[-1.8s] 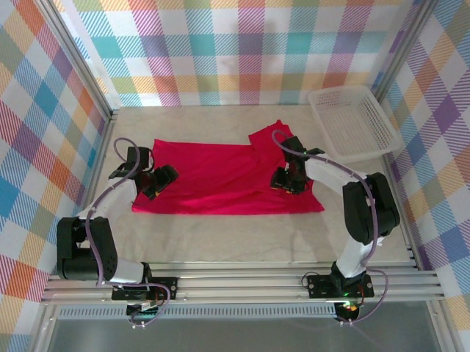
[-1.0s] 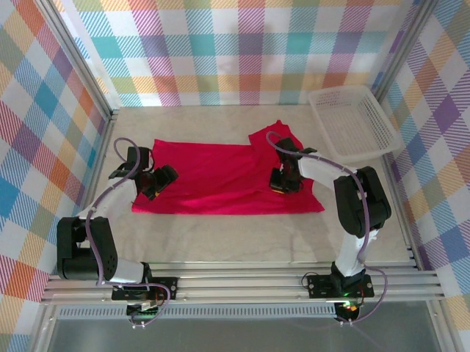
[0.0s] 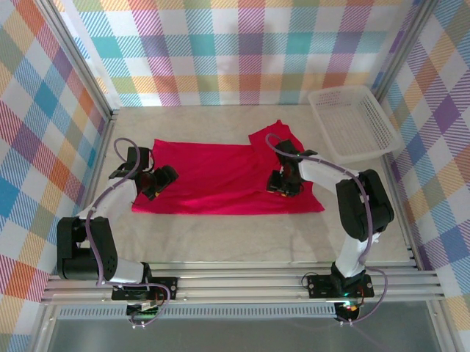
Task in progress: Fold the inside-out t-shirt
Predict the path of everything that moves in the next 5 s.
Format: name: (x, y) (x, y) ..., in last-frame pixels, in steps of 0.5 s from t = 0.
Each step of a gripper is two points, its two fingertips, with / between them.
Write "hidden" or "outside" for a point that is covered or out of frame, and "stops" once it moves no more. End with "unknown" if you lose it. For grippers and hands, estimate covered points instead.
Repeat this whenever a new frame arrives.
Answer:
robot's left gripper: (161, 190)/(175, 178) (161, 190)/(174, 178) (161, 191)/(174, 180) (161, 191)/(174, 180) (160, 191)/(174, 180) (160, 198)/(172, 185) (150, 200)/(164, 186) (155, 183)/(171, 171) (155, 185)/(171, 173) (152, 148)/(163, 140) (152, 144)/(165, 138)
robot's right gripper: (271, 190)/(281, 193) (276, 193)/(276, 193) (273, 177)/(273, 177) (257, 157)/(257, 157) (255, 155)/(266, 156) (285, 195)/(296, 199) (292, 201)/(302, 205) (272, 170)/(284, 175) (257, 155)/(268, 160) (263, 127)/(278, 132) (272, 129)/(288, 131)

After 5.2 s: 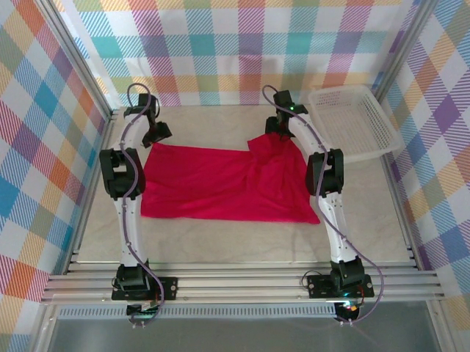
red t-shirt: (228, 182) (228, 182) (227, 182) (227, 183) (226, 183) (224, 192) stops
robot's left gripper: (152, 144)/(165, 137) (157, 144)/(157, 144) (157, 144)/(157, 144) (155, 141)/(155, 141) (149, 143)/(149, 143) (140, 168)/(140, 168) (139, 189)/(139, 189) (138, 186)/(150, 178) (147, 181)/(160, 174) stops
robot's right gripper: (271, 130)/(288, 132) (278, 129)/(281, 130) (279, 128)/(280, 128) (280, 115)/(280, 115) (288, 136)/(288, 136) (300, 171)/(300, 171) (305, 199)/(305, 199) (289, 188)/(301, 191) (263, 175)/(276, 174) (261, 177)/(271, 175) (262, 184)/(262, 184)

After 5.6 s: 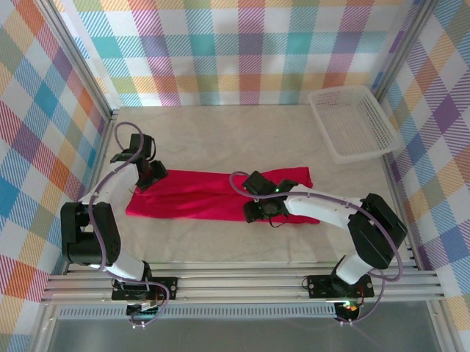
robot's left gripper: (149, 182)/(161, 175) (135, 187)/(147, 175) (134, 197)/(142, 185) (139, 186)/(139, 186) (153, 141)/(153, 141) (141, 172)/(141, 172) (135, 194)/(135, 194) (137, 197)/(137, 197) (137, 200)/(138, 200) (142, 181)/(151, 171) (162, 182)/(171, 174)
robot's right gripper: (250, 214)/(264, 210) (257, 189)/(276, 187) (247, 181)/(265, 179) (251, 181)/(269, 181) (257, 187)/(274, 188) (257, 186)/(274, 188) (257, 187)/(275, 189) (254, 177)/(273, 179) (240, 181)/(257, 188) (235, 175)/(253, 181) (260, 183)/(278, 191)

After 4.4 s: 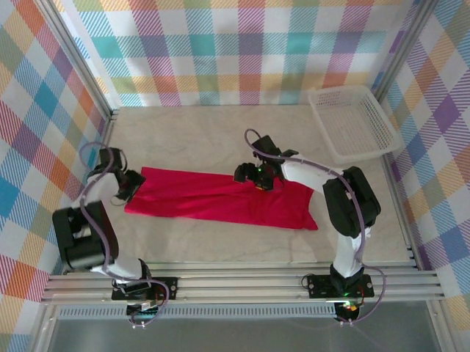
red t-shirt: (224, 198) (224, 198) (222, 198) (221, 198) (221, 198) (221, 198) (227, 198) (238, 196) (228, 194) (215, 194) (202, 194)
robot's left gripper: (134, 193)/(141, 183) (166, 177)/(176, 169) (152, 183)/(160, 173) (151, 169)/(163, 160) (152, 175)/(164, 166) (153, 176)/(164, 167) (177, 176)/(186, 168) (183, 168)/(193, 160) (166, 179)/(173, 169) (164, 183)/(169, 172) (163, 182)/(168, 171)
robot's right gripper: (237, 180)/(255, 186) (252, 182)/(270, 189) (273, 185)/(291, 194) (290, 188)/(314, 195) (287, 197)/(306, 202) (294, 200)/(295, 200) (306, 193)/(306, 193) (307, 185)/(307, 185) (260, 170)/(260, 170) (213, 166)/(213, 166) (183, 169)/(183, 169)

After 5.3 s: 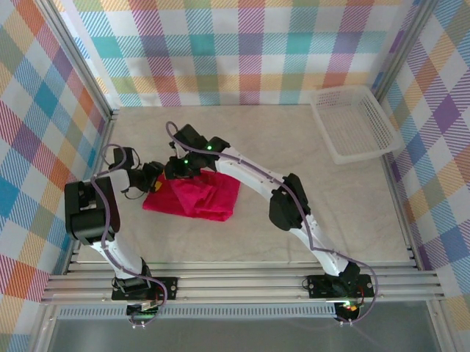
robot's left gripper: (161, 182)/(165, 172) (146, 180)/(156, 167) (172, 195)/(176, 192) (145, 199)/(145, 199) (145, 184)/(153, 175) (169, 179)/(174, 175) (166, 164)/(166, 164) (147, 177)/(157, 167) (163, 200)/(167, 197) (168, 200)/(173, 196) (167, 191)/(167, 191)
robot's right gripper: (168, 177)/(173, 176) (181, 178)/(197, 178) (215, 200)/(222, 201) (219, 206)/(226, 207) (210, 206)/(220, 207) (215, 206)/(223, 207) (220, 216)/(227, 216) (219, 215)/(226, 216) (215, 213)/(224, 213) (216, 213)/(224, 214) (219, 217)/(227, 218)

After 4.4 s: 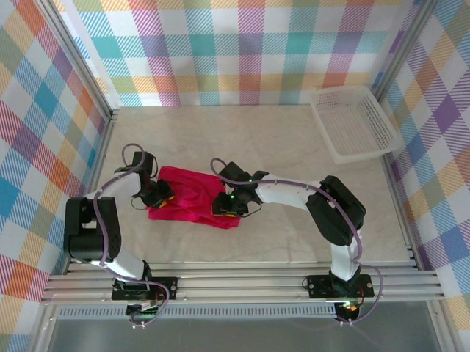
red t-shirt: (194, 198) (194, 199) (194, 199) (193, 199) (193, 199) (193, 199) (193, 200) (194, 200) (198, 197) (204, 196) (211, 197)
robot's left gripper: (167, 202)/(171, 198) (170, 194)/(170, 194) (158, 198)/(158, 198) (151, 192)/(163, 185) (185, 195)/(198, 192) (183, 195)/(183, 195) (168, 207)/(168, 207) (158, 208)/(172, 203) (162, 220)/(177, 213) (179, 187)/(179, 187) (175, 177)/(183, 174)
robot's right gripper: (216, 213)/(224, 214) (217, 215)/(225, 216) (218, 217)/(226, 218) (218, 217)/(226, 218) (218, 216)/(226, 217) (219, 215)/(227, 216) (219, 215)/(227, 216) (221, 213)/(232, 214) (215, 184)/(225, 185) (238, 214)/(246, 215) (231, 184)/(240, 185)

